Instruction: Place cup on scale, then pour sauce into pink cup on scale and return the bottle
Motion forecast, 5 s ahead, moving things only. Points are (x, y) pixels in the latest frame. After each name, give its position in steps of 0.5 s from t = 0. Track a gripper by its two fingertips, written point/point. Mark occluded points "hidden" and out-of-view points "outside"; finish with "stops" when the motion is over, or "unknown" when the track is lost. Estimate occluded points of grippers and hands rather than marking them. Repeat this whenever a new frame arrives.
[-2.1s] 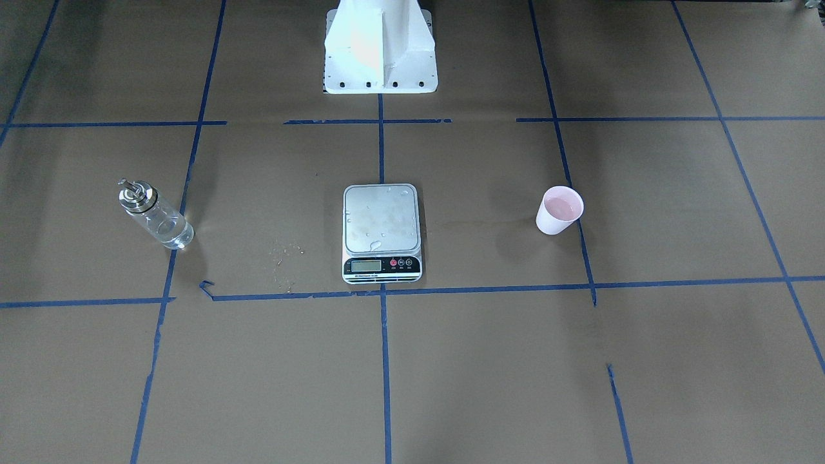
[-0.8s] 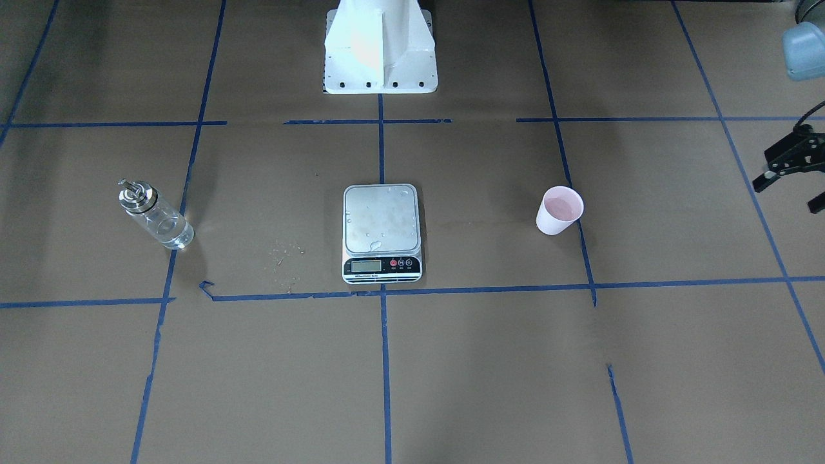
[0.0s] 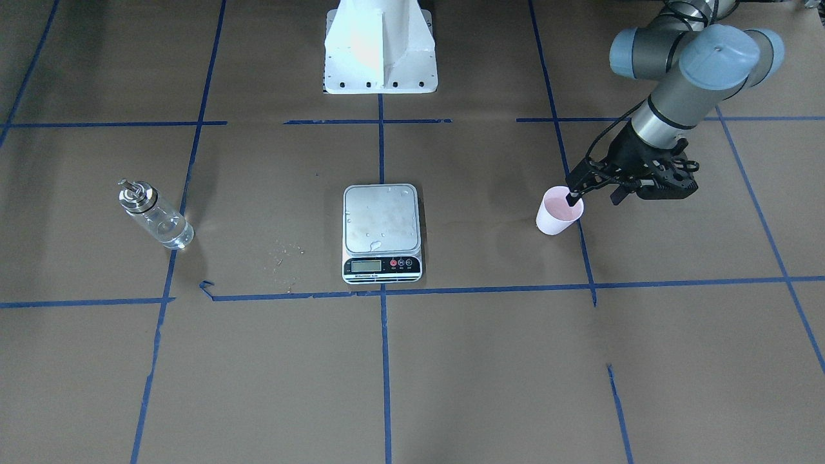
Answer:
pink cup: (558, 210) (558, 210) (558, 210) (558, 209) (542, 207) (496, 205) (414, 207) (390, 209) (382, 210) stops
robot's left gripper: (613, 201)/(571, 202) (608, 207)/(568, 210) (600, 205)/(561, 207) (586, 209)/(567, 210) (570, 203)/(569, 203) (520, 202)/(519, 202) (424, 201)/(422, 201) (398, 200)/(396, 201) (401, 203)/(399, 204) (408, 186)/(380, 192) (455, 173)/(404, 180)

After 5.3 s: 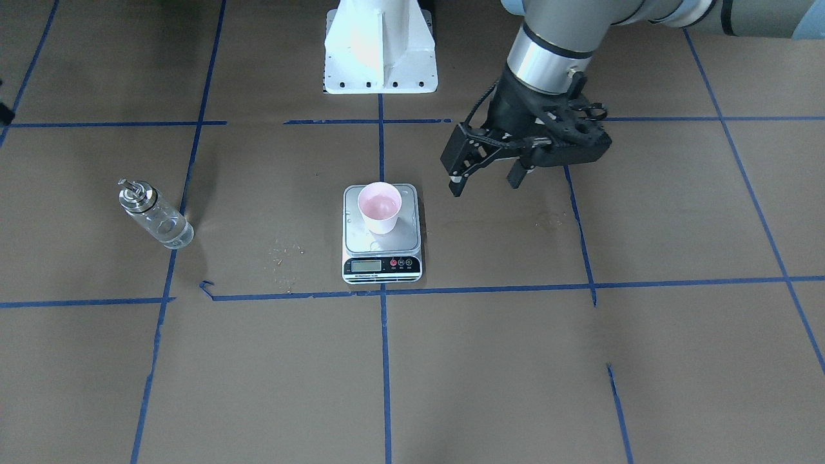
clear glass bottle with metal spout: (157, 217) (157, 217) (157, 217) (157, 217) (157, 217) (157, 217) (157, 216) (176, 210) (214, 199) (252, 188) (267, 193)
robot's left gripper: (507, 185)/(453, 192) (567, 193)/(511, 199) (586, 194)/(531, 200) (634, 204)/(577, 205) (721, 215)/(658, 209) (745, 221)/(680, 214) (749, 225)/(684, 219) (747, 226)/(683, 220) (756, 226)/(691, 220) outside/(760, 214) outside/(810, 210)
robot's right gripper: (8, 120)/outside (132, 119)/(81, 119) (176, 138)/(127, 137) (174, 173)/(123, 170) (179, 192)/(130, 189) (184, 204)/(134, 200) (184, 224)/(133, 218) (181, 233)/(142, 231) (214, 217)/(172, 219) (276, 204)/(234, 206) (278, 215)/(248, 208)

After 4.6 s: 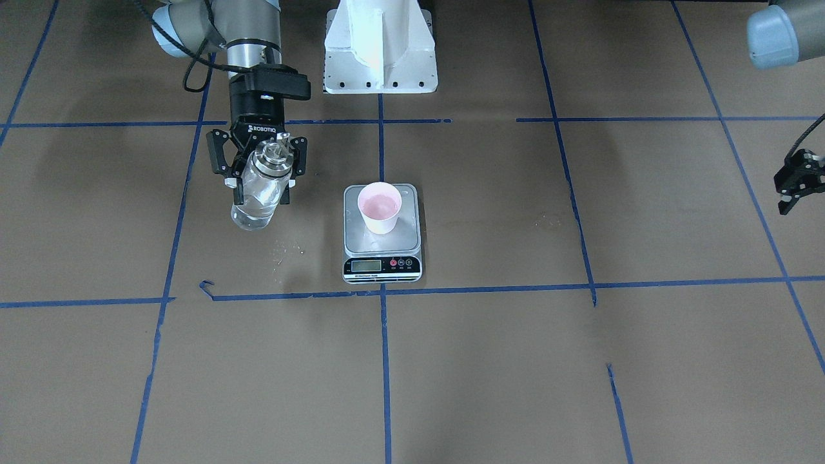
clear glass bottle with metal spout: (263, 186) (269, 195) (275, 205) (279, 209) (280, 206) (280, 206) (281, 208) (278, 209) (265, 208) (252, 207) (235, 207)
robot's left gripper: outside/(783, 211) outside/(813, 210) outside/(816, 216) outside/(815, 218) stops
robot's right gripper: (282, 203)/(241, 204) (280, 217)/(255, 208) (274, 222)/(266, 210) (279, 229)/(277, 218) (275, 225)/(283, 212) (271, 222)/(285, 210) (276, 224)/(283, 209) (287, 229)/(278, 214) (312, 226)/(282, 217) (313, 220)/(274, 219) (250, 224)/(211, 223)

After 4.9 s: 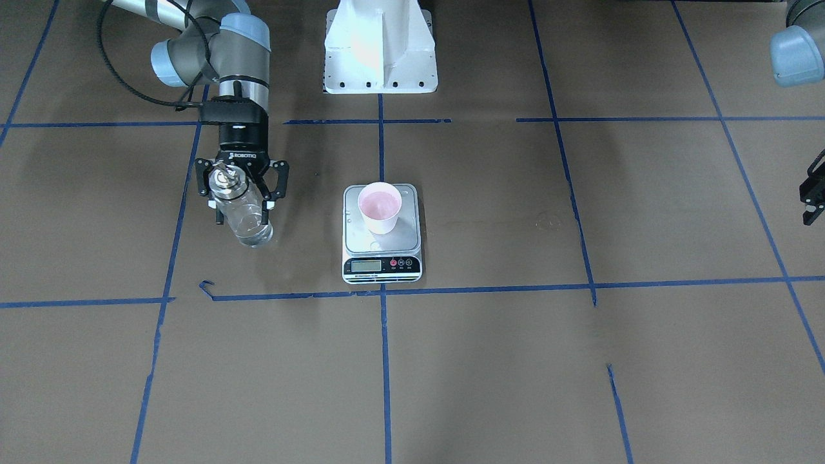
clear glass bottle with metal spout: (241, 206) (203, 212) (165, 218) (158, 220) (161, 222) stops
robot's right gripper: (262, 224)/(222, 223) (203, 231)/(165, 227) (175, 238)/(138, 233) (177, 239)/(140, 234) (179, 239)/(142, 234) (185, 236)/(136, 229) (194, 212)/(146, 208) (196, 170)/(148, 169) (206, 105)/(156, 100) (166, 78)/(102, 72) (33, 137)/outside

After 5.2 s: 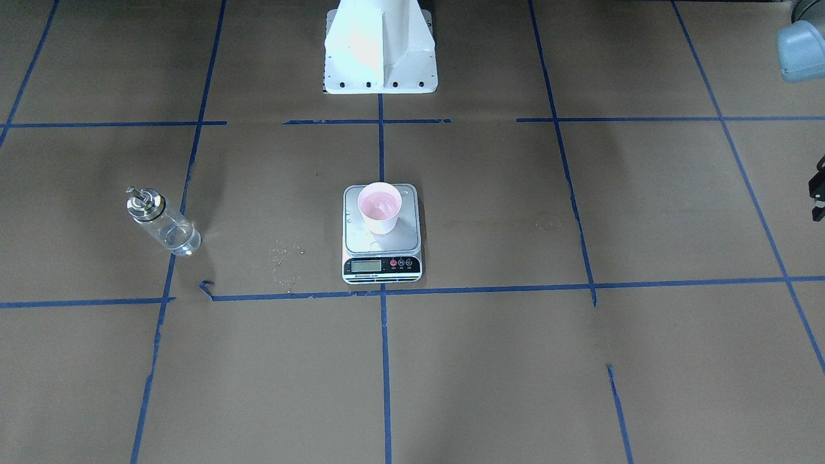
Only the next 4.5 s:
robot's left gripper: outside/(821, 217) outside outside outside outside outside outside outside stops

